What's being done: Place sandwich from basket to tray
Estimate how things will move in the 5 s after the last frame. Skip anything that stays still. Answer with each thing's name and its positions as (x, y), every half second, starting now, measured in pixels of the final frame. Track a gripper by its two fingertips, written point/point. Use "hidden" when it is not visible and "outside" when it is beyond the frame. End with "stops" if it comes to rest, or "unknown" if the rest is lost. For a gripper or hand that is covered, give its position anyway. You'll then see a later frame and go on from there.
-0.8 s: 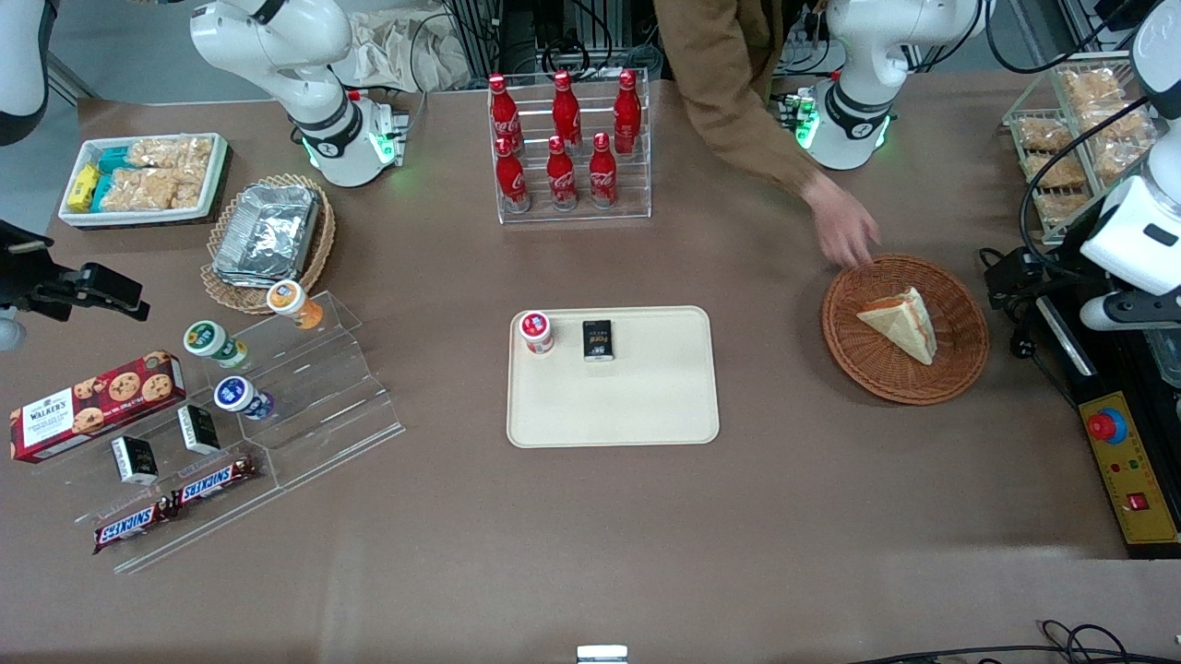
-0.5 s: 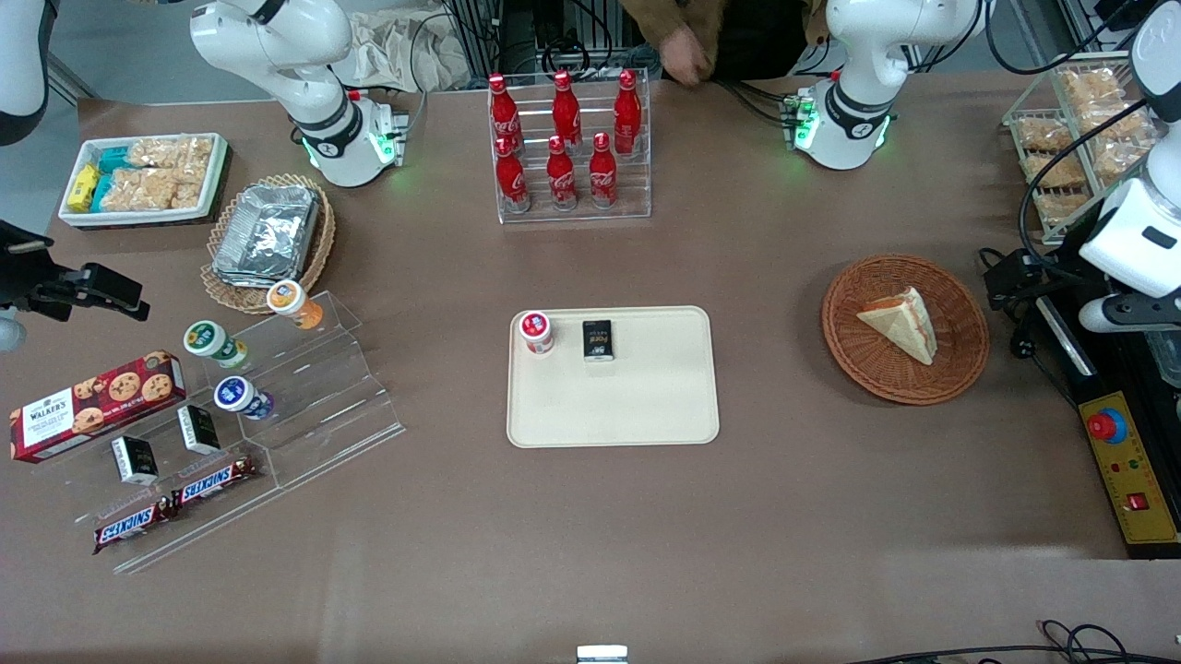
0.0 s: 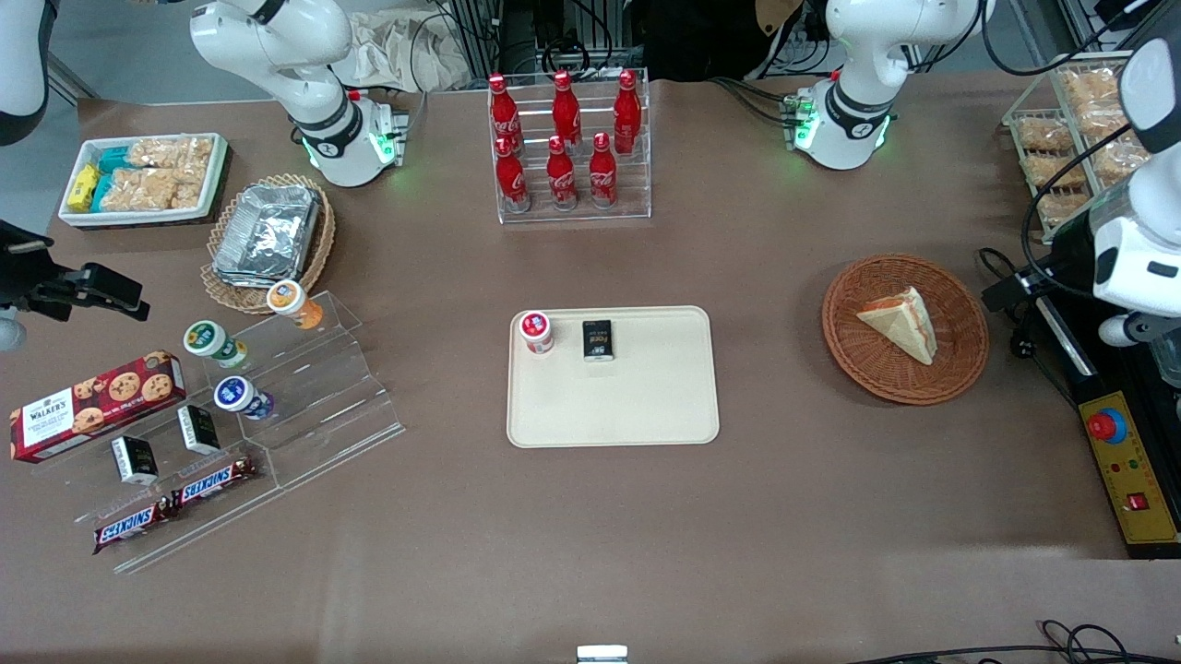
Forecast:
triangular wrapped sandwich: (902, 323) (902, 323) (902, 323) (902, 323) (902, 323) (908, 320) (882, 316) (772, 323) (702, 357) (680, 370) (679, 371)
right gripper: (984, 293)/(993, 310) (952, 315)/(964, 327) (920, 324)/(935, 335) (901, 320)/(917, 330) (893, 314)/(909, 325) (899, 305)/(914, 315) (867, 289)/(888, 298) (758, 300)/(782, 308) (689, 350)/(714, 351) (667, 375)/(693, 375) (674, 367)/(696, 371)

